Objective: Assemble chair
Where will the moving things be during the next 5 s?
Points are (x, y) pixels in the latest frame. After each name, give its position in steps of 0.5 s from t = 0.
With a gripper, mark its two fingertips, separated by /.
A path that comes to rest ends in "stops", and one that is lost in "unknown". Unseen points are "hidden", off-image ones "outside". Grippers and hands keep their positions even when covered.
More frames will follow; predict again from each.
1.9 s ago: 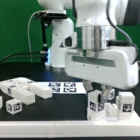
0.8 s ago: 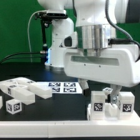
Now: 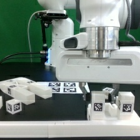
white chair leg: (98, 106) (97, 106) (97, 107) (97, 107) (98, 107) (98, 107) (97, 107) (96, 107) (95, 106) (95, 106) (95, 106)
white chair seat: (112, 112) (112, 112) (112, 112) (112, 112) (112, 112) (112, 112) (112, 112) (111, 112) (109, 112) stops
gripper: (87, 100)/(111, 101) (92, 100)/(103, 102) (98, 99)/(101, 102) (100, 99)/(99, 102) (89, 98)/(107, 104) (84, 100)/(111, 102) (90, 100)/(103, 101) (94, 99)/(101, 102) (97, 99)/(97, 103) (96, 97)/(95, 103) (100, 85)/(100, 92)

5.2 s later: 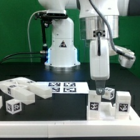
white chair leg: (95, 106) (95, 106) (95, 106) (95, 106) (95, 106) (95, 106) (95, 106) (95, 106) (95, 106) (94, 104) (89, 97)
white chair seat: (108, 112) (108, 112) (108, 112) (108, 112) (108, 112) (108, 112) (108, 112) (108, 112) (108, 112) (107, 111) (102, 107)
gripper: (101, 86)/(101, 93) (101, 84)/(105, 90) (100, 82)/(116, 87) (90, 86)/(114, 87) (87, 87)/(111, 88) (88, 94)/(114, 96) (83, 96)/(108, 98) (78, 99)/(102, 100) (80, 113)/(105, 116) (80, 115)/(102, 117) (87, 116)/(90, 116)

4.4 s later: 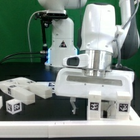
white chair leg: (95, 106) (90, 99) (85, 92) (83, 88) (83, 88) (83, 87) (83, 92) (84, 99) (85, 105) (86, 105) (84, 104)
white chair seat: (108, 112) (103, 107) (98, 103) (95, 98) (96, 93) (96, 88) (97, 91) (97, 95) (98, 99) (99, 102) (99, 102)
gripper: (79, 115)/(103, 117) (85, 116)/(94, 117) (82, 110)/(83, 110) (73, 86)/(74, 86) (75, 85)/(76, 85) (75, 83)/(76, 83) (80, 86)/(81, 86) (81, 88)/(82, 88) (79, 91)/(80, 91) (81, 92)/(82, 92) (79, 92)/(80, 92)

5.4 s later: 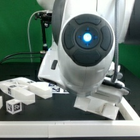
white chair leg: (82, 103) (81, 98) (82, 97) (83, 96) (91, 98) (92, 99) (91, 102) (90, 105) (94, 104) (92, 103) (88, 103)
white chair seat: (98, 102) (96, 100) (96, 99) (97, 95) (105, 97) (106, 98) (104, 100) (104, 102) (106, 102) (105, 101) (102, 101)
gripper: (79, 92)/(80, 92) (81, 87)/(82, 87) (80, 87)/(81, 87) (77, 87)/(78, 87) (85, 87)/(86, 87) (87, 88)/(88, 88) (84, 92)/(85, 92) (83, 95)/(84, 95) (85, 96)/(86, 96) (83, 93)/(84, 93) (82, 95)/(84, 95)

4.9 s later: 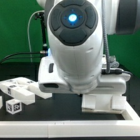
white chair leg: (89, 102) (84, 105) (91, 103) (93, 109) (88, 112) (87, 112) stops
white chair seat: (103, 101) (98, 101) (102, 97) (105, 101) (104, 99) (103, 98) stops
gripper: (83, 96)/(84, 96) (80, 94)/(81, 94) (85, 91)/(86, 91) (86, 95)/(87, 95) (85, 98)/(86, 98) (74, 97)/(96, 98) (71, 92)/(97, 92) (59, 72)/(84, 70) (55, 66)/(80, 65) (44, 76)/(67, 73) (40, 79)/(62, 75)

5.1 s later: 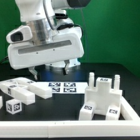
white chair backrest: (24, 89) (24, 89) (24, 89) (24, 89) (24, 89) (24, 89) (24, 89) (25, 89) (42, 73) (48, 69) (62, 61)
gripper: (40, 79)/(62, 75) (22, 82)/(44, 77) (17, 83)/(37, 77) (11, 86)/(30, 80) (10, 95)/(29, 89) (6, 97)/(25, 91) (6, 97)/(24, 91) (11, 95)/(19, 92) (24, 80)/(33, 79) (32, 73)/(41, 72) (46, 62)/(56, 62)

